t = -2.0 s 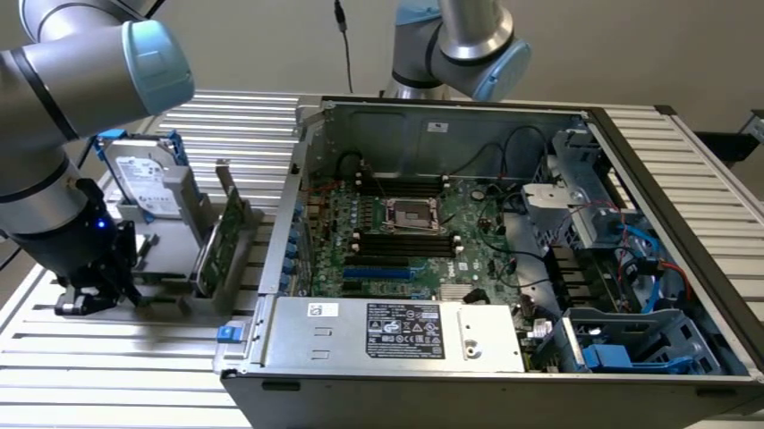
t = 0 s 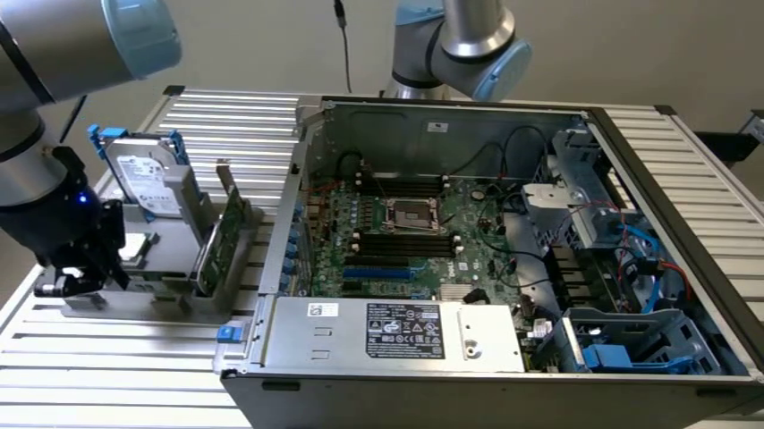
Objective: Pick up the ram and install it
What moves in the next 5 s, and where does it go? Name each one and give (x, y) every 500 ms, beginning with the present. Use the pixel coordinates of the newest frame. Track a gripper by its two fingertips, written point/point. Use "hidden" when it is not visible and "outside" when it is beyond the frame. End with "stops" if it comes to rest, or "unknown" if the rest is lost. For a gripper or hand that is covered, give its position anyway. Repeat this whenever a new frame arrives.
green RAM stick: (112, 287) (101, 275) (91, 262) (85, 245) (83, 231) (84, 219) (88, 209) (95, 202) (105, 197) (118, 192) (131, 187)
gripper: (119, 285)/(118, 288) (111, 275)/(109, 278) (103, 262)/(101, 264) (97, 245)/(95, 248) (91, 229)/(89, 232) (91, 217)/(90, 220) (97, 207)/(95, 210) (105, 200)/(104, 202) (117, 196)/(115, 198) (130, 191)/(128, 194) (143, 187)/(141, 190)

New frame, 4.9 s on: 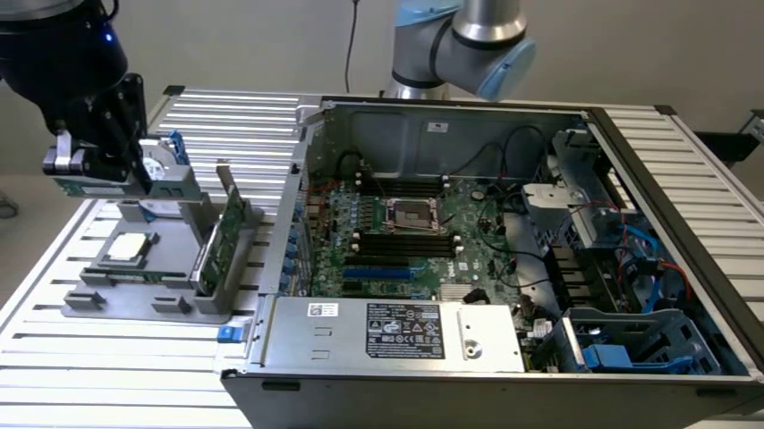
green RAM stick: (128, 188) (142, 184) (155, 179) (172, 174) (191, 170) (211, 166) (232, 162) (256, 158) (278, 155) (301, 152) (325, 149)
gripper: (140, 188)/(139, 191) (154, 183)/(153, 186) (168, 178)/(167, 181) (183, 173)/(182, 176) (202, 169)/(202, 172) (223, 165)/(222, 168) (244, 161)/(243, 164) (266, 157)/(265, 160) (288, 154)/(288, 157) (311, 150)/(311, 153) (334, 147)/(335, 150)

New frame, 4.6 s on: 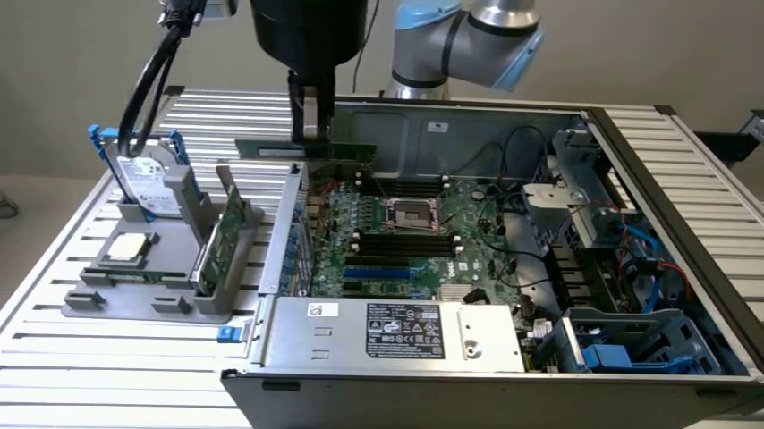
green RAM stick: (306, 151) (329, 148) (353, 145) (371, 142) (379, 139) (387, 137) (396, 134) (403, 133) (409, 135) (414, 138) (418, 140)
gripper: (316, 150)/(316, 153) (339, 146)/(339, 149) (362, 143)/(363, 146) (383, 142)/(384, 145) (390, 136)/(390, 139) (393, 129)/(393, 131) (402, 129)/(403, 132) (410, 130)/(410, 132) (409, 128)/(410, 130) (421, 134)/(422, 136) (424, 138)/(424, 140)

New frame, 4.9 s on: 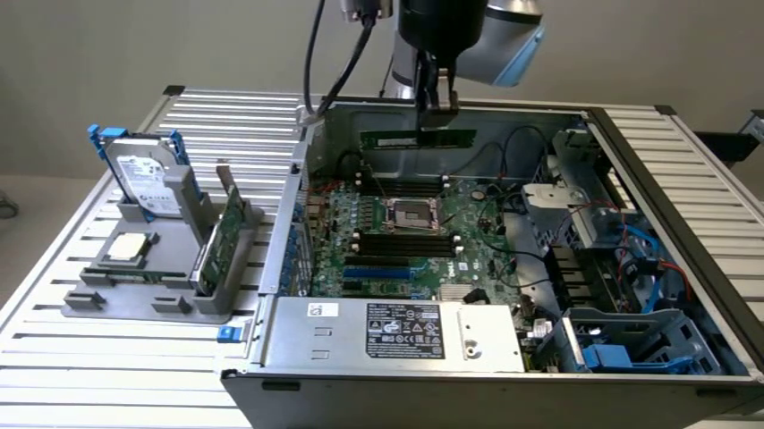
green RAM stick: (418, 139) (419, 143) (420, 147) (421, 150) (420, 156) (418, 162) (416, 168) (414, 174) (410, 180) (408, 186) (407, 191)
gripper: (424, 137)/(424, 139) (424, 141)/(424, 144) (421, 144)/(421, 146) (427, 149)/(427, 151) (429, 155)/(429, 157) (427, 160)/(427, 162) (425, 166)/(425, 168) (421, 173)/(421, 175) (416, 180)/(417, 182) (413, 185)/(413, 187) (412, 190)/(412, 192)

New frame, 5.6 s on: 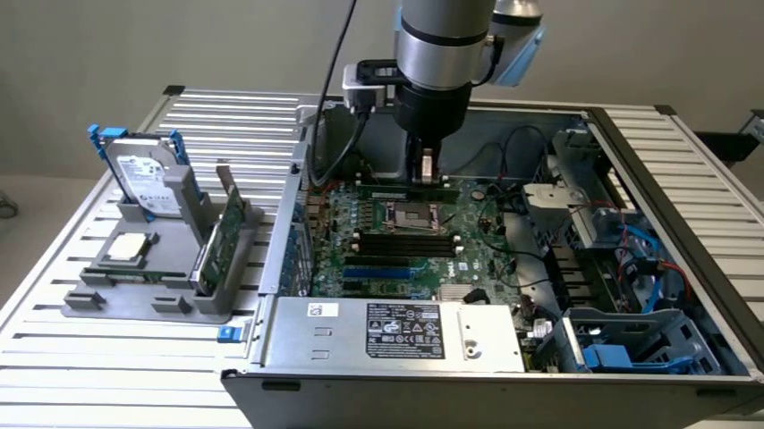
green RAM stick: (408, 194) (408, 194) (408, 194) (408, 195) (408, 196) (408, 201) (407, 206) (407, 210) (408, 214) (408, 218) (408, 221)
gripper: (413, 194)/(413, 196) (413, 194)/(413, 196) (413, 194)/(413, 196) (413, 194)/(413, 196) (413, 195)/(413, 197) (412, 200)/(412, 202) (412, 205)/(412, 207) (412, 209)/(412, 212) (413, 213)/(413, 215) (414, 217)/(414, 219) (415, 221)/(415, 223)

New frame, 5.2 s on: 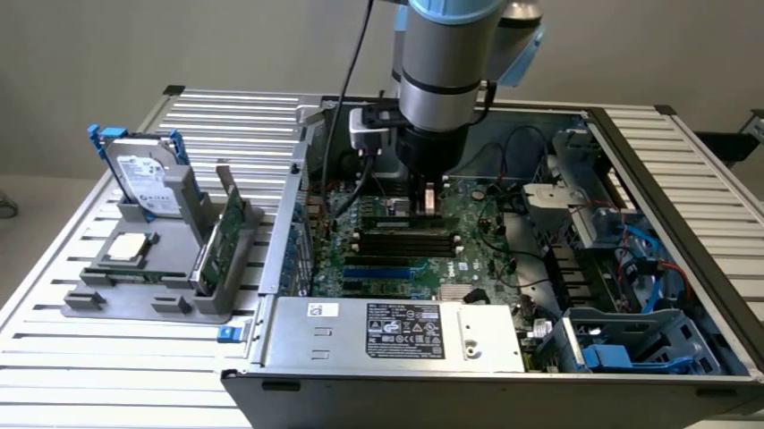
green RAM stick: (408, 223) (409, 226) (409, 229) (409, 232) (409, 235) stops
gripper: (415, 222)/(416, 224) (416, 225)/(416, 227) (416, 230)/(416, 232) (415, 233)/(416, 235) stops

